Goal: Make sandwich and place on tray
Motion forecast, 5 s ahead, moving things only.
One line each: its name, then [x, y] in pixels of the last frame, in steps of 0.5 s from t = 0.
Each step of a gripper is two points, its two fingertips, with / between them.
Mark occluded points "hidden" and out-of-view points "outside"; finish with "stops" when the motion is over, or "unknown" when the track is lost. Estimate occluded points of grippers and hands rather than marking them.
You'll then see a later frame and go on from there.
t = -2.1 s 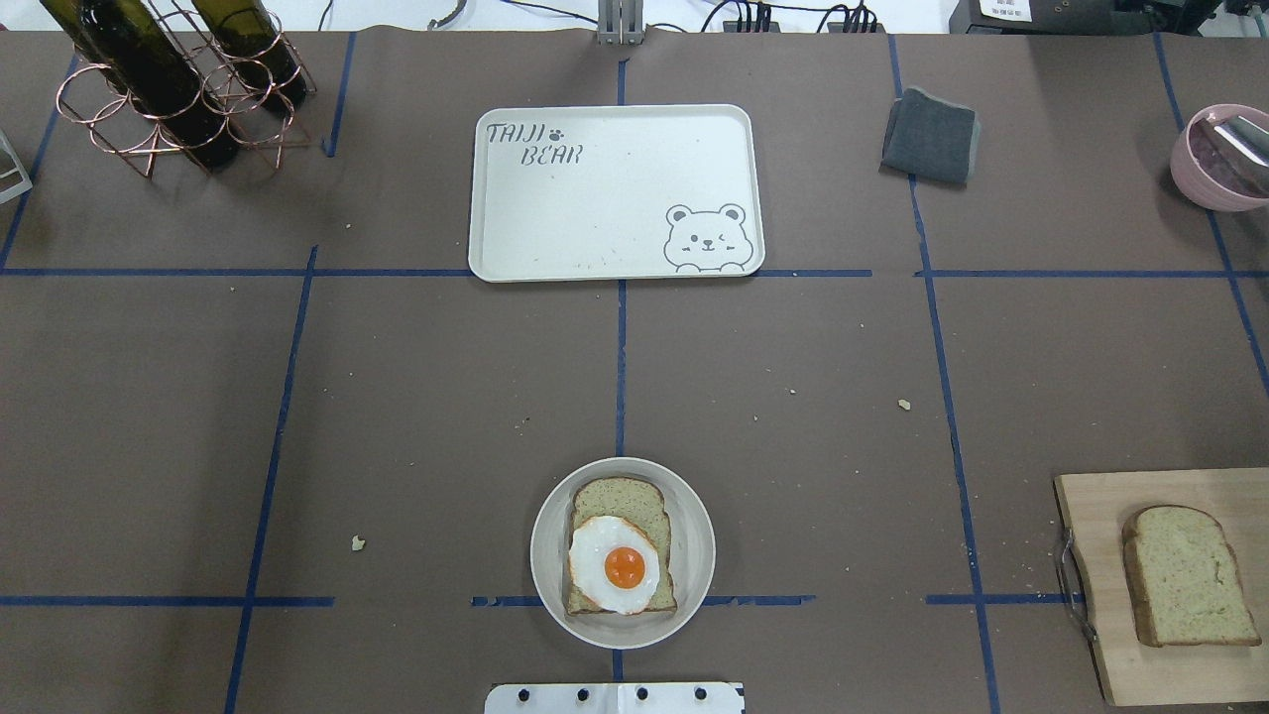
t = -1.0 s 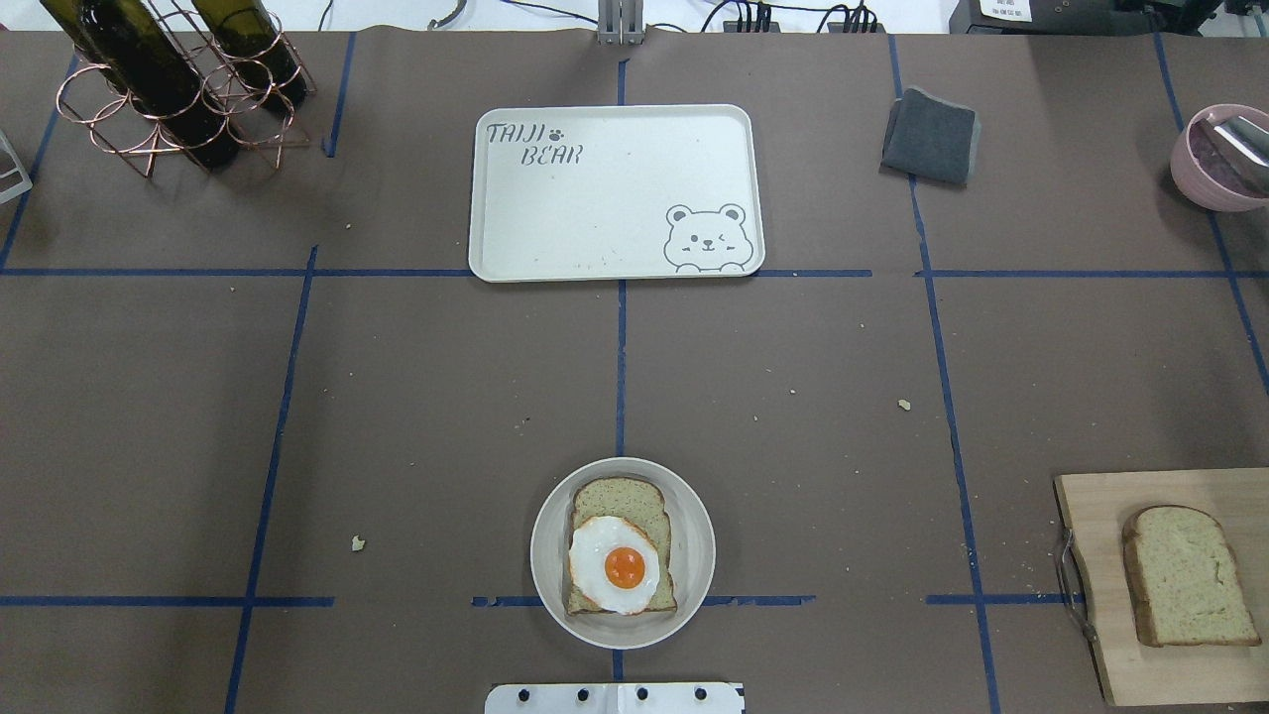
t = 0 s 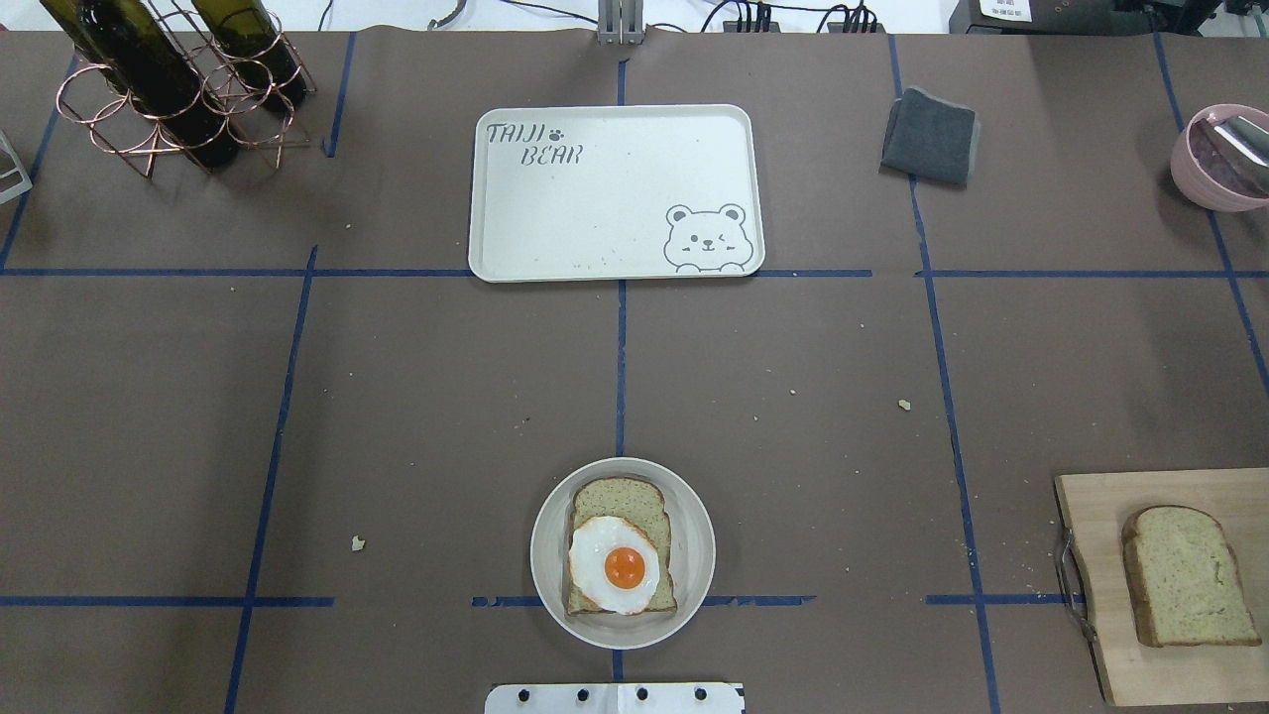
plain bread slice: [1190, 575] [1190, 575] [1190, 575] [1190, 575] [1190, 575] [1179, 578] [1137, 570] [1019, 536] [822, 479] [643, 527] [607, 550]
right gripper: outside [1245, 530]/[1253, 534] [1220, 558]/[1239, 561] [1209, 569]/[1231, 570] [1203, 571]/[1224, 571] [1208, 569]/[1215, 572] [1170, 558]/[1177, 561] [1057, 523]/[1063, 527] [864, 469]/[870, 473] [684, 516]/[688, 520] [643, 536]/[652, 540]

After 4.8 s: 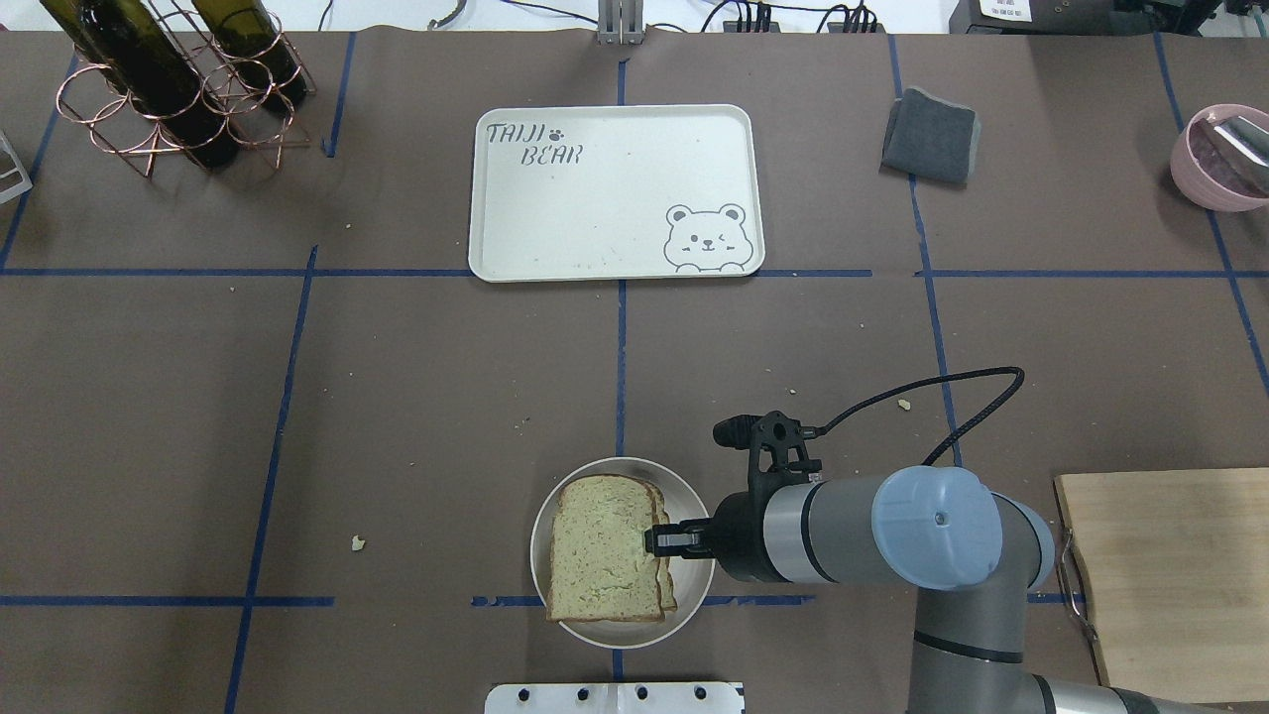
plain bread slice: [605, 549] [611, 551] [611, 551] [611, 551] [611, 551] [611, 551] [611, 551] [611, 551] [611, 551] [618, 551] [622, 507]
round white plate: [623, 551] [623, 551] [623, 551] [623, 551] [623, 551] [623, 551] [623, 551] [623, 551] [623, 551] [630, 551] [635, 509]
plain bread slice: [621, 547] [621, 547] [621, 547] [621, 547] [621, 547] [621, 547] [621, 547] [621, 547] [621, 547] [628, 547] [632, 504]
left gripper: outside outside outside outside [105, 303]/[103, 309] [209, 341]/[208, 346] [422, 443]/[420, 447] [540, 536]/[542, 542] [552, 542]/[549, 548] [559, 545]/[555, 551] [559, 500]/[555, 506]
right gripper: [644, 539]/[650, 543] [658, 502]/[669, 508] [776, 336]/[772, 354] [1084, 293]/[1084, 307] outside outside outside outside outside outside outside

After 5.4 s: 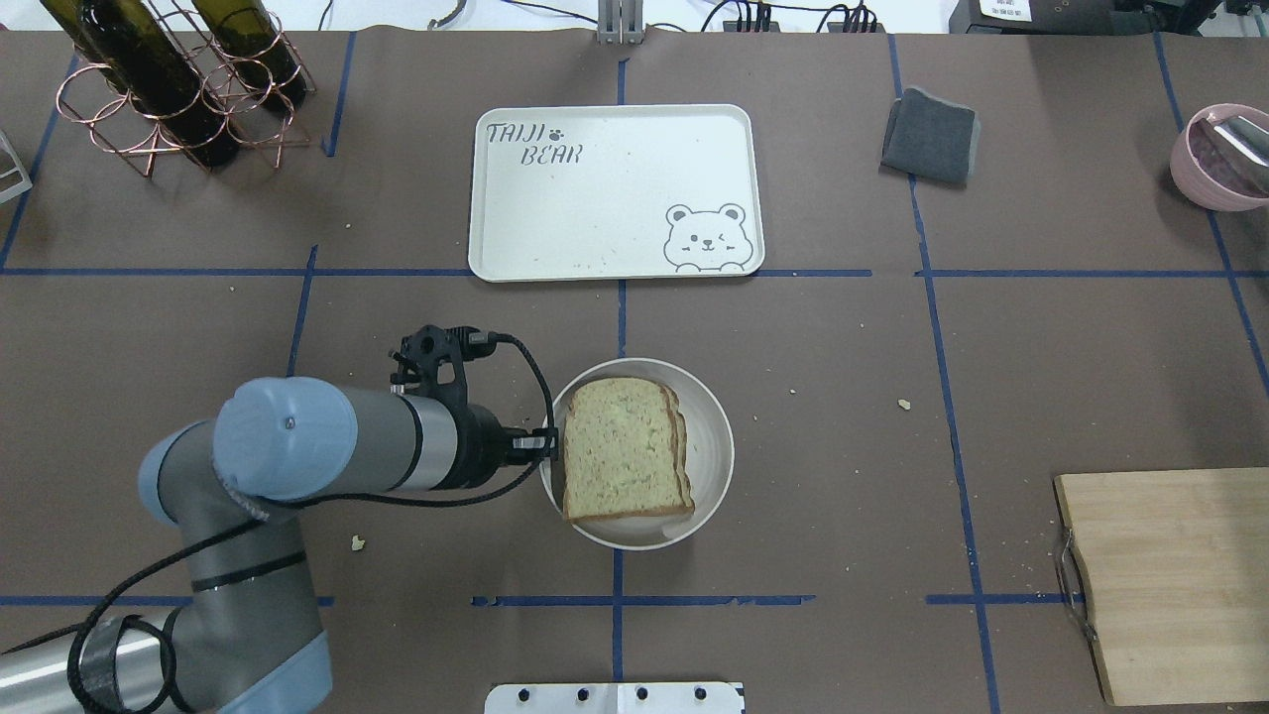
plain bread slice: [621, 450] [618, 314] [614, 186] stops
round white plate: [637, 454] [628, 320] [621, 194] stops
plain bread slice: [632, 448] [624, 317] [617, 194] stops
left gripper: [557, 440]/[553, 446] [567, 298]/[562, 304] [576, 163]/[570, 169] [562, 139]/[557, 151] [452, 153]/[449, 164] [301, 184]/[299, 190] outside outside outside outside outside

